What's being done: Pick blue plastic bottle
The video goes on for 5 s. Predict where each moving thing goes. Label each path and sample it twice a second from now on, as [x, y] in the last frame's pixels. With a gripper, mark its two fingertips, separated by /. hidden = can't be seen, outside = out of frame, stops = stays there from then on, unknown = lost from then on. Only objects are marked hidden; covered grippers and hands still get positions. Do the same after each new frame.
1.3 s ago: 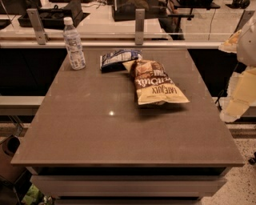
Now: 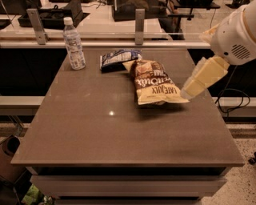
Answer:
robot gripper: [184, 95]/[186, 87] [160, 81]/[161, 73] [135, 66]/[137, 60] [118, 56]/[121, 50] [112, 57]/[114, 51] [101, 57]/[105, 50] [88, 54]/[92, 48] [77, 55]/[82, 48] [67, 57]/[72, 48] [61, 56]/[68, 47] [56, 56]/[66, 46]

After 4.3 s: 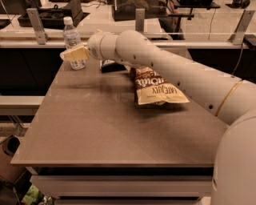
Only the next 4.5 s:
clear plastic water bottle: [74, 45] [74, 45] [72, 46] [70, 46] [68, 47] [66, 47] [64, 47] [64, 43] [64, 33] [66, 26]
robot gripper: [62, 56]/[68, 48] [58, 56]/[66, 47] [56, 54]/[65, 46] [57, 52]/[65, 45] [57, 50]/[64, 44] [57, 50]/[63, 43] [56, 49]/[63, 43] [56, 45]/[62, 40] [56, 36]/[63, 31] [58, 29]/[65, 24]

